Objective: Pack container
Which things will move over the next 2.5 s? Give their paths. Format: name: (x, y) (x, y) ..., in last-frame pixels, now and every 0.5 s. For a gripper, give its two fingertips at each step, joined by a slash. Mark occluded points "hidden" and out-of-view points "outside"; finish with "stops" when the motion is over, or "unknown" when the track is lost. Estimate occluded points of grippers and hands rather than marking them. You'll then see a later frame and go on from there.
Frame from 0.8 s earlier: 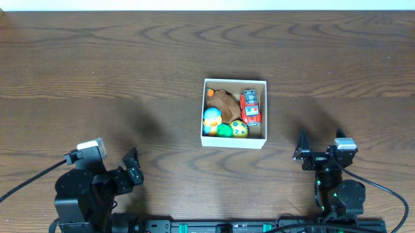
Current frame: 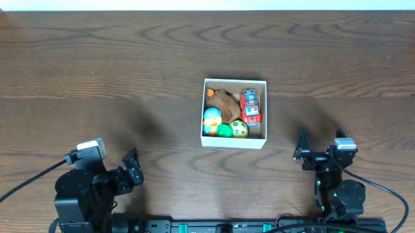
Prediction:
robot's left gripper: (98, 159)/(134, 151) (98, 143)/(135, 139) (102, 129)/(137, 126) (106, 134)/(140, 129) stops

